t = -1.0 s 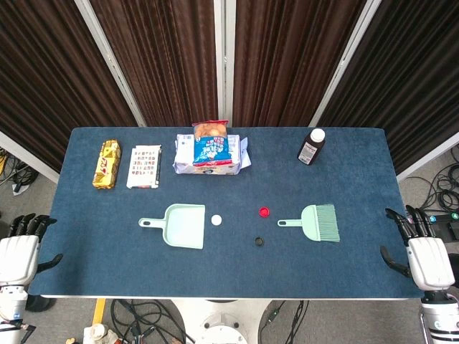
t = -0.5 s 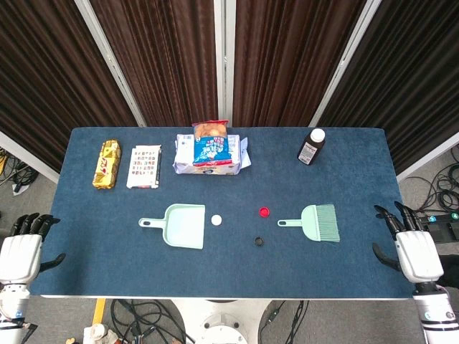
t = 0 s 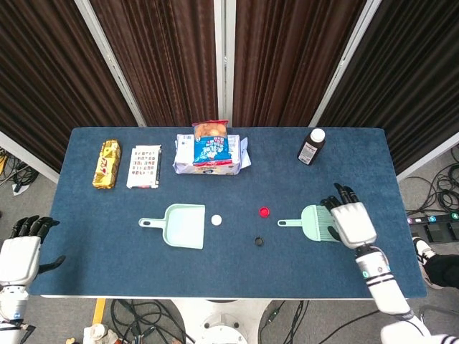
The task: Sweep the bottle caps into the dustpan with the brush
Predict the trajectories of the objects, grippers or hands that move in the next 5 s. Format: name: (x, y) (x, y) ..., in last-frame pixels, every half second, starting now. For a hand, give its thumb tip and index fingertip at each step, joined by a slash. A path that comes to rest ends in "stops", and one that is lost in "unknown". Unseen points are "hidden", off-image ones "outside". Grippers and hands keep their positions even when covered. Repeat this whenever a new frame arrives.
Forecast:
mint green brush: (316, 223) (316, 223) (316, 223) (315, 222) (316, 219) (323, 204) (324, 197) (325, 199) (326, 200) (326, 201) (323, 205)
left robot hand: (65, 257)/(59, 222) (64, 260)/(58, 226) (64, 261)/(59, 226) (63, 261)/(59, 226) (71, 251)/(69, 218) (101, 236)/(108, 207) (132, 233)/(144, 206) (149, 232)/(160, 208) (152, 232)/(161, 209) stops
right robot hand: (329, 228)/(321, 201) (299, 227)/(291, 209) (294, 226)/(286, 210) (292, 226)/(283, 210) (296, 225)/(288, 208) (310, 215)/(301, 191) (314, 206)/(305, 181) (315, 208)/(307, 183) (316, 208)/(308, 183) (316, 208)/(308, 185) (311, 210)/(304, 188)

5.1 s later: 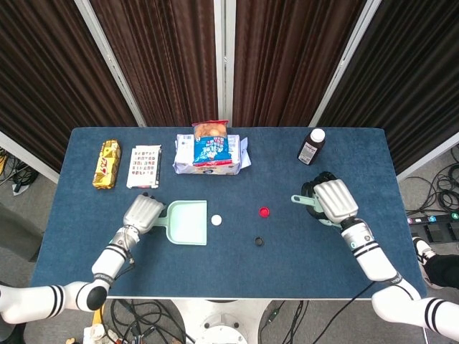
mint green brush: (322, 206) (294, 210) (269, 216) (250, 225) (255, 230) (258, 234) (243, 234) (223, 233) (227, 226) (260, 216) (297, 216)
mint green dustpan: (181, 222) (183, 223) (189, 224) (197, 228) (206, 229) (205, 228) (206, 231) (208, 232) (209, 230) (207, 227) (207, 226)
white bottle cap: (217, 220) (217, 220) (218, 221) (221, 222) (229, 223) (229, 224) (223, 228) (213, 231) hidden (215, 230) (214, 229)
red bottle cap: (264, 212) (264, 212) hidden hidden hidden (240, 223) hidden hidden hidden (210, 219) (210, 216)
black bottle cap: (259, 242) (259, 242) (259, 242) (258, 242) (257, 242) (256, 242) hidden hidden hidden (220, 239) (221, 236)
left robot hand: (155, 229)/(165, 209) (156, 227)/(169, 209) (162, 229)/(175, 210) (170, 232)/(182, 213) (179, 232)/(192, 214) (180, 231)/(193, 214) (182, 233)/(194, 217) (183, 234)/(195, 218) (182, 234)/(195, 217) (180, 229)/(192, 208) (169, 221)/(179, 193)
right robot hand: (310, 211)/(303, 189) (281, 214)/(273, 195) (257, 220)/(248, 204) (239, 229)/(232, 213) (244, 233)/(237, 219) (248, 237)/(242, 222) (232, 237)/(226, 222) (212, 236)/(208, 224) (217, 230)/(214, 218) (251, 222)/(246, 208) (289, 222)/(277, 203)

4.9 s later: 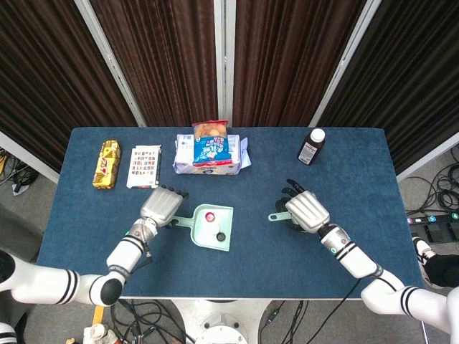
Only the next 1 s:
left robot hand: (177, 222)/(188, 195) (138, 216)/(144, 183) (82, 219)/(77, 186)
right robot hand: (288, 223)/(277, 205) (293, 220)/(276, 194) (354, 216)/(351, 183)

